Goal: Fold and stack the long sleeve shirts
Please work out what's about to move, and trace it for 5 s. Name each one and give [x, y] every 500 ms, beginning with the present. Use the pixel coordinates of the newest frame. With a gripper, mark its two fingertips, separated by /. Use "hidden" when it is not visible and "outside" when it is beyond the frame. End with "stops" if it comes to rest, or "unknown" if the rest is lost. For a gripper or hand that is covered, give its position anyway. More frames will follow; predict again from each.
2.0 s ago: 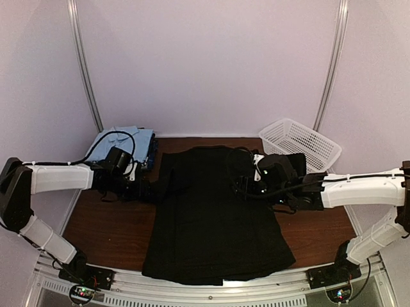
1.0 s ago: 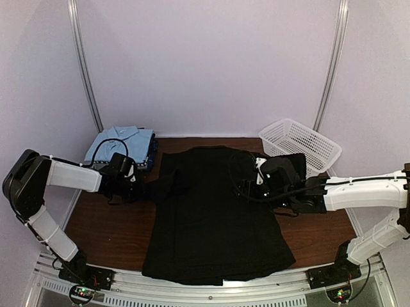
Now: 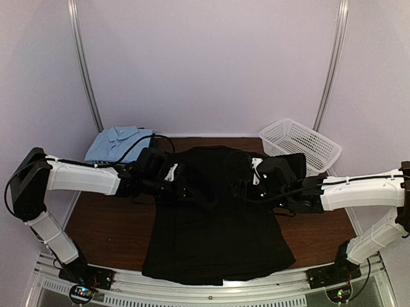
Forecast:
black long sleeve shirt: [219, 214] [219, 214] [219, 214] [219, 214] [219, 214] [219, 214] [219, 214] [216, 213] [211, 213] stops
left gripper: [204, 199]/[204, 196] [212, 194]/[212, 192] [219, 190]/[219, 187] [216, 189]/[217, 185] [208, 183]/[209, 174] [176, 195]/[176, 186] [164, 202]/[165, 194] [157, 196]/[158, 192] [152, 190]/[152, 186] [143, 208]/[144, 201] [136, 245]/[138, 237]
right gripper: [232, 194]/[232, 185] [224, 206]/[225, 196] [217, 214]/[219, 204] [217, 209]/[217, 202] [219, 199]/[219, 196] [220, 184]/[220, 182] [208, 189]/[208, 187] [210, 191]/[210, 188] [207, 188]/[207, 185] [205, 184]/[205, 182] [205, 181]/[205, 178]

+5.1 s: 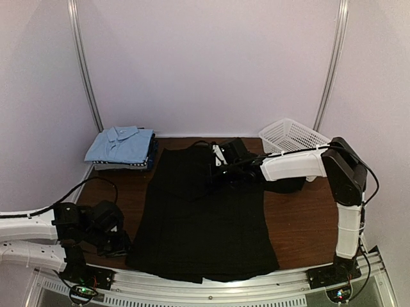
black long sleeve shirt: [209, 212] [209, 212] [209, 212] [215, 206] [222, 203] [221, 204] [221, 209] stops
left gripper: [134, 255]/[136, 247] [131, 256]/[132, 254] [133, 256]/[133, 254] [155, 241]/[156, 238] [178, 237]/[180, 235] [162, 246]/[164, 244] [160, 247]/[161, 244] [169, 250]/[171, 248] [176, 252]/[178, 250] [177, 254]/[179, 251] [179, 256]/[181, 252]
right gripper: [205, 180]/[205, 177] [204, 175]/[204, 173] [199, 162]/[199, 159] [202, 131]/[202, 129] [225, 120]/[225, 118] [227, 129]/[227, 126] [225, 151]/[225, 148] [229, 146]/[229, 143] [241, 137]/[241, 134] [244, 140]/[244, 137] [244, 140]/[244, 138]

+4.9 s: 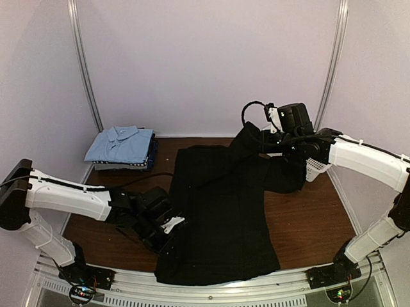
left gripper: [177, 255]/[179, 253] [182, 257]/[187, 251] [182, 205]/[188, 196] [181, 213]/[183, 205] [183, 215]/[184, 210] [185, 215]/[186, 213] [198, 197]/[198, 195] [213, 173]/[213, 170] [218, 149]/[218, 147] [215, 128]/[215, 126] [215, 125]/[215, 123]
right gripper: [244, 141]/[244, 138] [245, 139]/[245, 136] [231, 175]/[230, 172] [211, 202]/[209, 200] [191, 196]/[189, 193] [199, 192]/[196, 185] [214, 189]/[212, 181] [229, 187]/[228, 178] [231, 188]/[231, 179] [221, 191]/[222, 182] [213, 191]/[214, 182]

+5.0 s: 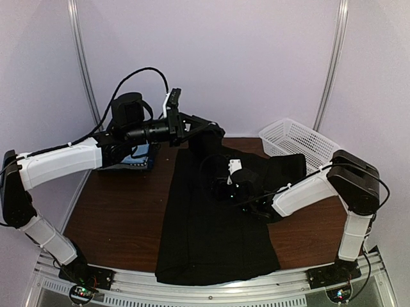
left gripper: [215, 125]/[215, 123] [215, 128]/[215, 126] [202, 159]/[202, 156] [177, 224]/[178, 221] [183, 222]/[184, 219] [190, 207]/[191, 205] [192, 206]/[193, 203] [193, 206]/[194, 203] [190, 220]/[190, 218] [190, 243]/[191, 240] [178, 226]/[182, 217]
right gripper: [212, 191]/[213, 182] [218, 195]/[219, 186] [227, 203]/[229, 193] [215, 194]/[216, 186] [218, 193]/[218, 188] [218, 197]/[217, 190] [215, 201]/[213, 187] [217, 202]/[212, 181] [226, 200]/[223, 179] [231, 198]/[227, 178] [237, 198]/[229, 186]

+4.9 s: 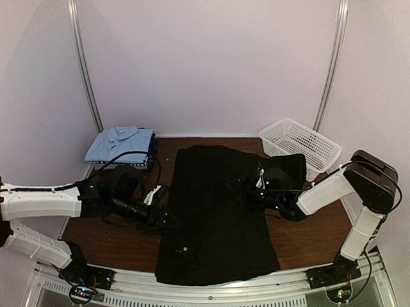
left gripper: [177, 233]/[182, 224] [178, 205]/[183, 196] [184, 197]/[189, 189] [188, 194]/[193, 186] [187, 194]/[191, 185] [184, 189]/[187, 181] [178, 192]/[180, 188] [177, 191]/[179, 187] [177, 188]/[179, 182] [177, 185]/[179, 178] [177, 218]/[181, 211]
right gripper: [237, 198]/[228, 185] [238, 199]/[233, 189] [238, 196]/[235, 187] [238, 195]/[236, 186] [236, 195]/[234, 186] [231, 195]/[229, 187] [230, 195]/[229, 188] [230, 195]/[229, 188] [217, 190]/[216, 183] [204, 185]/[202, 177] [206, 184]/[205, 179]

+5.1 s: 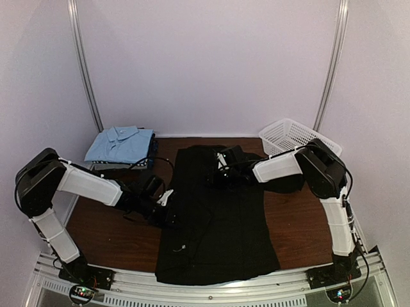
left gripper: [177, 230]/[182, 222] [165, 236]/[170, 228] [164, 244]/[168, 238] [164, 246]/[166, 243] [161, 249]/[163, 246] [162, 240]/[166, 234] [171, 218]/[177, 211] [187, 195]/[191, 187] [196, 179]/[200, 171] [192, 172]/[195, 164] [187, 172]/[190, 164]
right gripper: [208, 185]/[207, 180] [208, 185]/[207, 180] [208, 185]/[207, 180] [208, 185]/[207, 180] [207, 185]/[206, 180] [210, 180]/[209, 175] [227, 176]/[227, 169] [254, 176]/[255, 167] [287, 166]/[290, 157] [296, 163]/[297, 156] [294, 158]/[295, 155]

